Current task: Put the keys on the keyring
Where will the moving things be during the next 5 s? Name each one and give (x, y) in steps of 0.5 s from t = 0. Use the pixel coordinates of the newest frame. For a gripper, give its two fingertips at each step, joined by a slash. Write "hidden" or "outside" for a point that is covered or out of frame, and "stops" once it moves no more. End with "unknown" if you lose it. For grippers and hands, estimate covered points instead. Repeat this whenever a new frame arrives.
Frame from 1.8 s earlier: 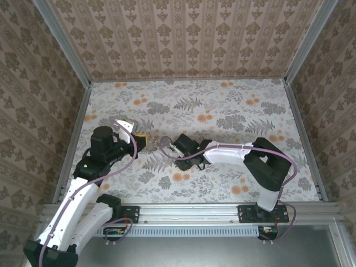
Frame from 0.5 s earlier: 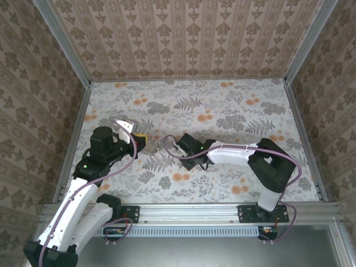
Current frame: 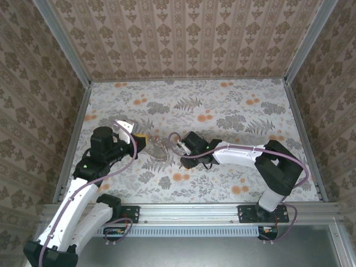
metal keyring plate with rings: (155, 149) (150, 146) (150, 146) (149, 145) (152, 147) (152, 147) (164, 154) (174, 163) (178, 166) stops
yellow-headed key: (186, 168) (188, 167) (189, 166) (189, 166) (188, 167) (186, 164) (185, 155) (187, 153) (188, 157) (186, 161) (186, 161)
robot's left gripper: (146, 137)/(147, 137) (144, 136)/(144, 136) (144, 136)/(144, 136) (144, 136)/(144, 136) (144, 136)/(144, 136) (145, 137)/(145, 137) (157, 143)/(157, 143) (174, 157)/(175, 157) (178, 160)/(178, 160) stops
robot's right gripper: (185, 161)/(191, 156) (180, 160)/(186, 156) (182, 160)/(186, 157) (182, 158)/(184, 157) (184, 156)/(184, 156) (188, 160)/(188, 159) (189, 144)/(189, 143) (189, 150)/(190, 150) (187, 153)/(187, 152) (185, 159)/(185, 158) (187, 156)/(187, 156)

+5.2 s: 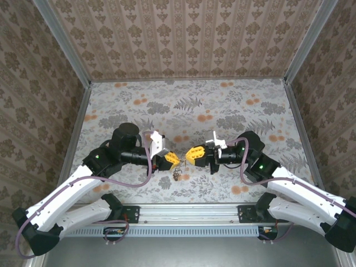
metal keyring plate with rings: (179, 169) (179, 170) (180, 172) (180, 173) (179, 173) (179, 175) (181, 165) (179, 161) (176, 165) (177, 159) (178, 158)
yellow-headed key: (186, 161) (186, 161) (186, 161) (185, 161) (185, 162) (185, 162) (191, 152) (184, 155) (181, 154) stops
robot's left gripper: (179, 162)/(179, 163) (179, 163)/(179, 163) (179, 163)/(179, 163) (179, 163)/(179, 163) (179, 163)/(179, 164) (179, 164)/(179, 164) (177, 159)/(177, 159) (175, 154)/(175, 154) stops
robot's right gripper: (186, 157)/(186, 156) (185, 159)/(185, 158) (186, 159)/(186, 159) (185, 159)/(185, 158) (184, 158)/(184, 158) (184, 160)/(184, 159) (192, 147)/(192, 147) (185, 149)/(185, 149) (182, 150)/(182, 150) stops

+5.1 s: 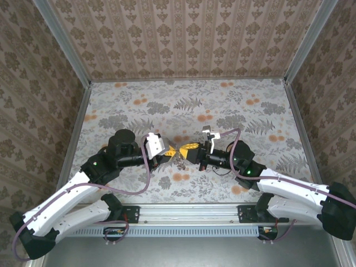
metal keyring plate with rings: (178, 158) (179, 160) (177, 162) (177, 163) (177, 164) (178, 167) (179, 170) (179, 171) (182, 176) stops
yellow-headed key: (180, 154) (180, 153) (179, 151) (183, 152) (188, 154) (188, 158) (187, 161) (186, 165) stops
robot's left gripper: (175, 152)/(175, 152) (175, 152)/(175, 153) (175, 154)/(175, 154) (176, 158)/(176, 158) (176, 157)/(176, 158) (176, 161)/(176, 161) (177, 164)/(177, 164) stops
robot's right gripper: (181, 149)/(181, 149) (181, 148)/(181, 147) (179, 146)/(179, 146) (178, 147)/(179, 147) (188, 150)/(188, 149) (186, 157)/(186, 157) (191, 158)/(192, 158) (186, 161)/(187, 161) stops

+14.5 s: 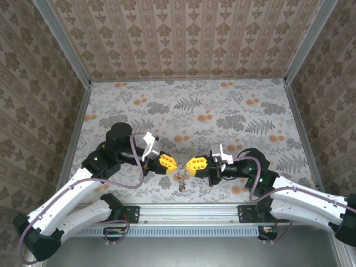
metal keyring plate with rings: (181, 174) (181, 174) (180, 175) (180, 175) (180, 180) (185, 172) (186, 171) (187, 170) (187, 169) (184, 170) (182, 170)
yellow-headed key: (185, 170) (186, 170) (188, 170) (189, 170) (190, 169) (193, 166) (193, 163) (193, 161) (192, 160) (191, 160) (190, 162)
robot's left gripper: (176, 167)/(176, 168) (176, 167)/(176, 168) (176, 168)/(176, 168) (175, 169)/(175, 169) (177, 170)/(176, 170) (181, 163)/(180, 164) (182, 161)/(182, 161) (181, 163)/(181, 164) (181, 159)/(181, 159) (177, 161)/(177, 161) (177, 160)/(177, 161)
robot's right gripper: (186, 166)/(186, 166) (186, 166)/(186, 166) (184, 164)/(184, 164) (189, 165)/(189, 165) (192, 167)/(192, 166) (195, 163)/(195, 162) (196, 160)/(196, 159) (196, 158)/(196, 158) (194, 152)/(194, 152) (191, 155)/(191, 155) (191, 160)/(191, 159)

